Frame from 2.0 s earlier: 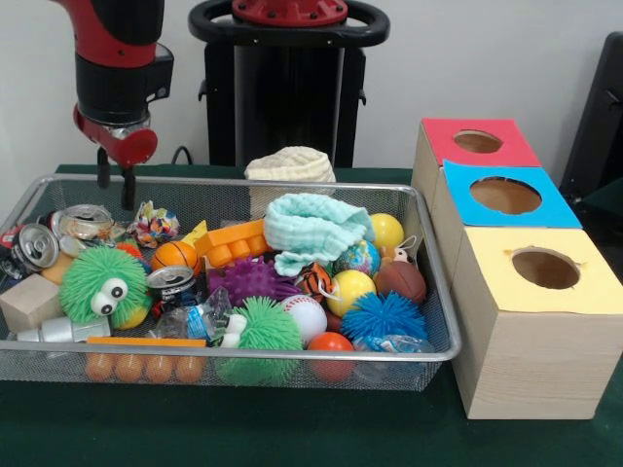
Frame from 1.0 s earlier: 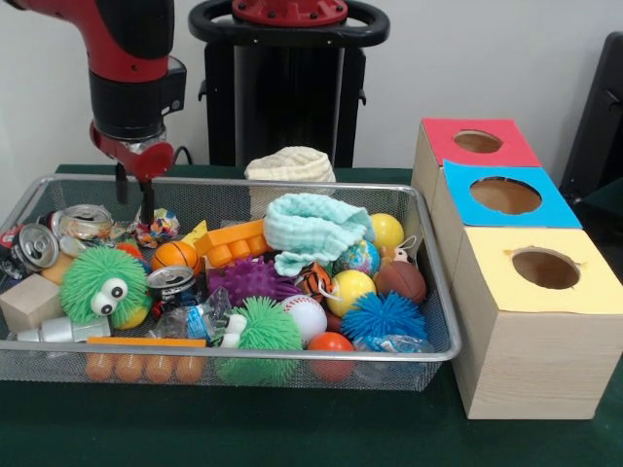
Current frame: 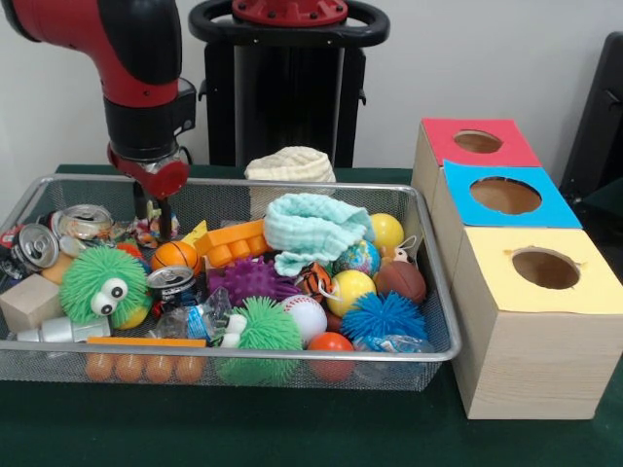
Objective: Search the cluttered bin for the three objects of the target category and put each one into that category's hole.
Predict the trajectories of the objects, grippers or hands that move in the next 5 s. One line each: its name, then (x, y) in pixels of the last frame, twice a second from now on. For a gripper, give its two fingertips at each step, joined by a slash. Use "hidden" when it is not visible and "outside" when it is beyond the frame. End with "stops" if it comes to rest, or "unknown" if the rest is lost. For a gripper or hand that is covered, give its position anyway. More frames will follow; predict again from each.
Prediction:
crumpled multicolored paper ball: (154, 226) (153, 225) (155, 227) (156, 227) (156, 225) (145, 214) (134, 207) (146, 214) (187, 231) (245, 244) (280, 246)
gripper: (161, 231)/(142, 217) (172, 229)/(153, 216) (177, 233)/(156, 220) (167, 228)/(166, 228) (169, 226)/(169, 226) (157, 211)/(157, 211) (141, 203)/(141, 203) (155, 212)/(155, 212) (188, 231)/(188, 231) (261, 243)/(261, 243) (289, 245)/(289, 245)

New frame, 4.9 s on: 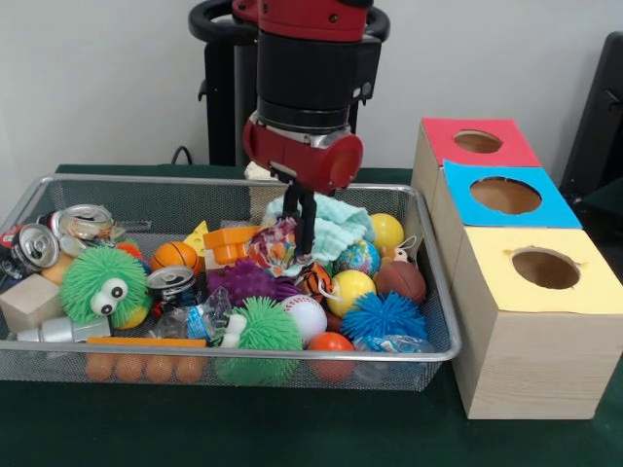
crumpled multicolored paper ball: (277, 247) (288, 241) (324, 252) (339, 263) (354, 259) (397, 253) (460, 262) (489, 273) (492, 267) (501, 264) (510, 263)
gripper: (287, 246)/(287, 246) (294, 240)/(294, 240) (333, 250)/(333, 250) (348, 264)/(348, 264) (357, 260)/(357, 260) (400, 255)/(400, 255) (475, 263)/(475, 263) (497, 280)/(497, 280) (498, 269)/(498, 269) (510, 263)/(510, 263) (515, 265)/(515, 265)

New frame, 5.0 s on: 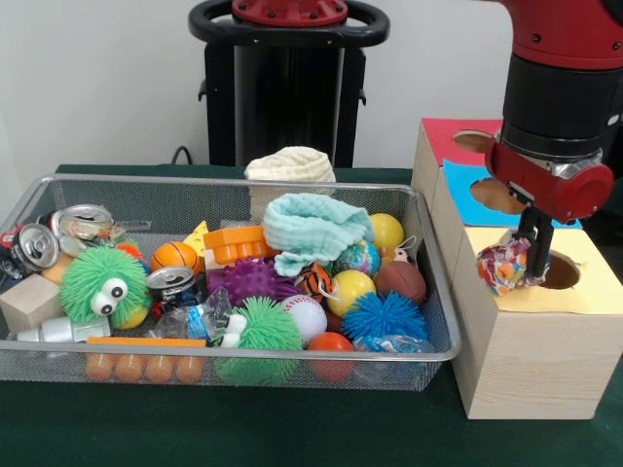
crumpled multicolored paper ball: (510, 263) (519, 263) (522, 262) (516, 258) (508, 251) (517, 231) (533, 215) (544, 211) (540, 224) (540, 229) (545, 230)
gripper: (515, 265)/(515, 265) (526, 265)/(526, 265) (530, 264)/(530, 264) (527, 261)/(527, 261) (513, 256)/(513, 256) (518, 236)/(518, 236) (545, 213)/(545, 213) (552, 212)/(552, 212) (545, 230)/(545, 230) (546, 231)/(546, 231) (550, 232)/(550, 232)

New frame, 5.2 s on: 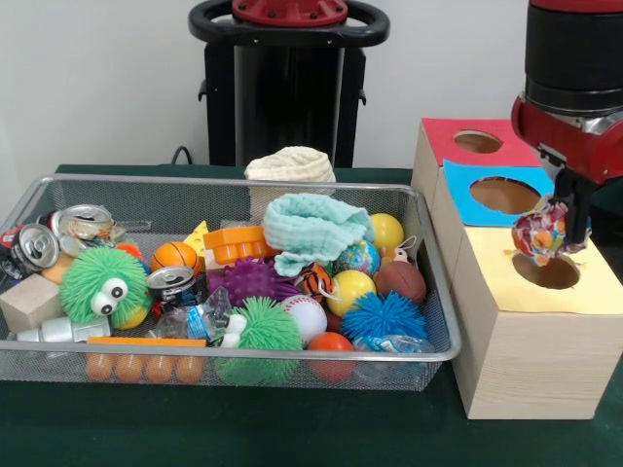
crumpled multicolored paper ball: (548, 231) (559, 242) (546, 258) (539, 263) (537, 260) (540, 264) (544, 271) stops
gripper: (554, 233)/(554, 233) (565, 242)/(565, 242) (546, 266)/(546, 266) (544, 262)/(544, 262) (544, 260)/(544, 260) (547, 265)/(547, 265) (549, 282)/(549, 282) (549, 282)/(549, 282) (549, 281)/(549, 281) (545, 281)/(545, 281) (543, 280)/(543, 280)

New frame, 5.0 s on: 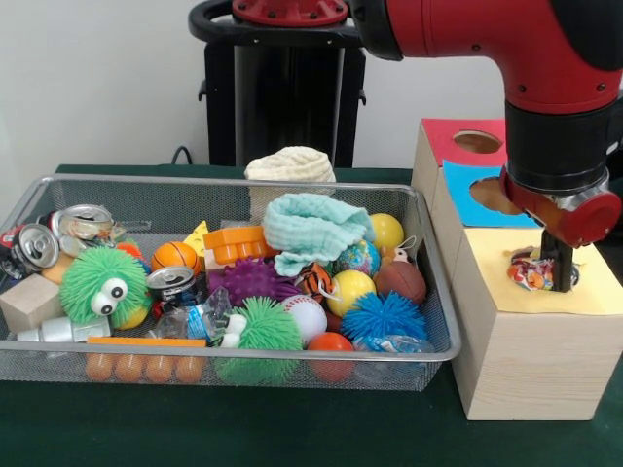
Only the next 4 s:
crumpled multicolored paper ball: (540, 271) (531, 272) (530, 278) (531, 281) (531, 281) hidden (532, 288) stops
gripper: (543, 280)/(543, 280) (523, 279)/(523, 279) (511, 284)/(511, 284) (529, 301)/(506, 281) (530, 300)/(507, 280) (510, 277)/(510, 277) (513, 247)/(513, 247) (501, 176)/(501, 176) (489, 160)/(462, 140)

